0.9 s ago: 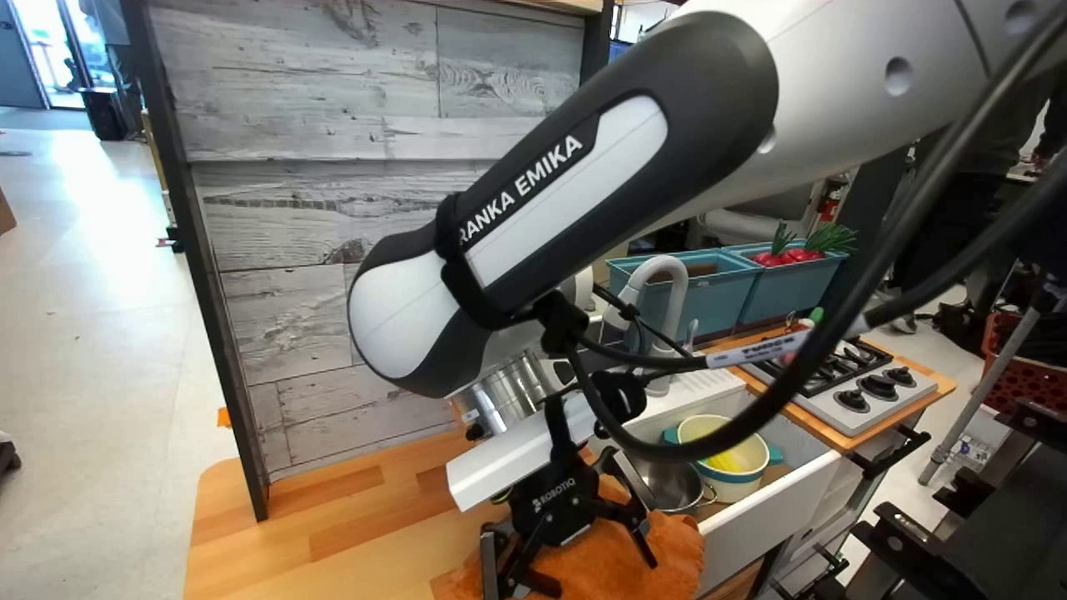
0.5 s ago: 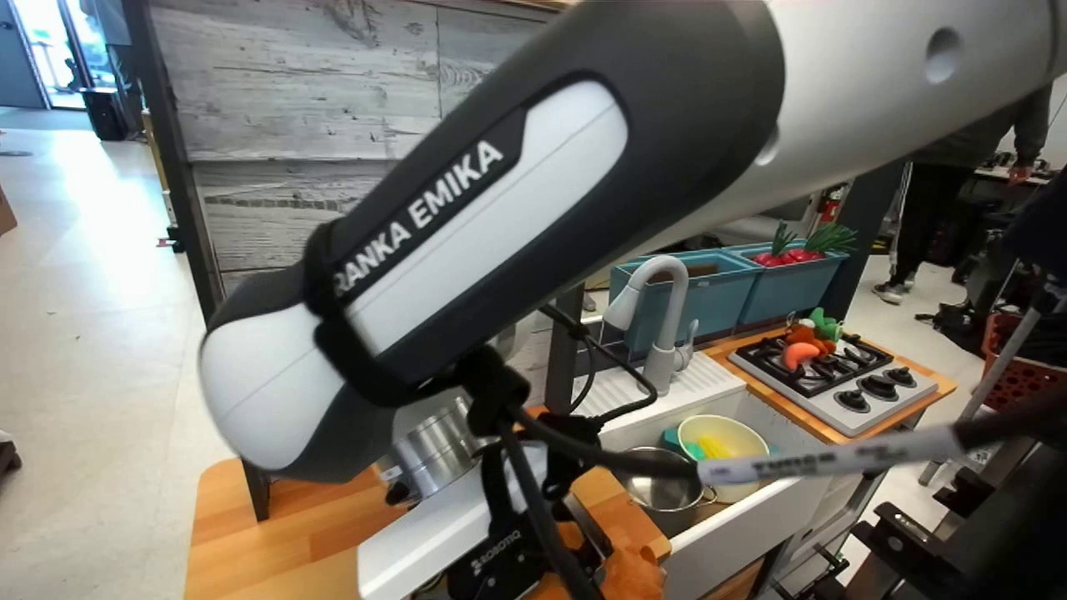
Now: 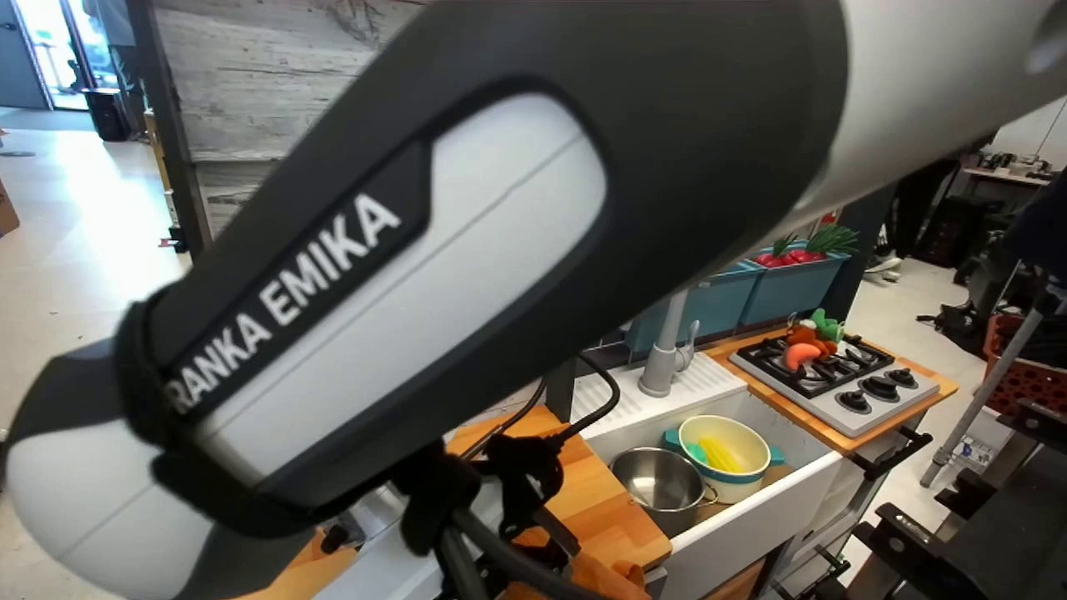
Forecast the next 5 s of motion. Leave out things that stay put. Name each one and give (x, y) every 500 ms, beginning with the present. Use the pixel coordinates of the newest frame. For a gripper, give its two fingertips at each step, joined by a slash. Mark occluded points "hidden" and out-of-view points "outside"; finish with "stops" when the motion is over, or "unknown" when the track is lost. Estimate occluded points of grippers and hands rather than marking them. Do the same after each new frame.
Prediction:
orange cloth: (517, 595) (509, 547) (479, 559) (448, 575) (446, 585) (494, 524) (484, 555) hidden (491, 586) (553, 544) (515, 548)
gripper: outside (562, 536)/(482, 590) (522, 467)/(446, 480) (426, 537)/(333, 547) (394, 581)/outside (520, 519)/(438, 524) (556, 517)/(476, 527) outside (508, 591)/outside (601, 531)/(520, 554) (556, 539)/(472, 573)

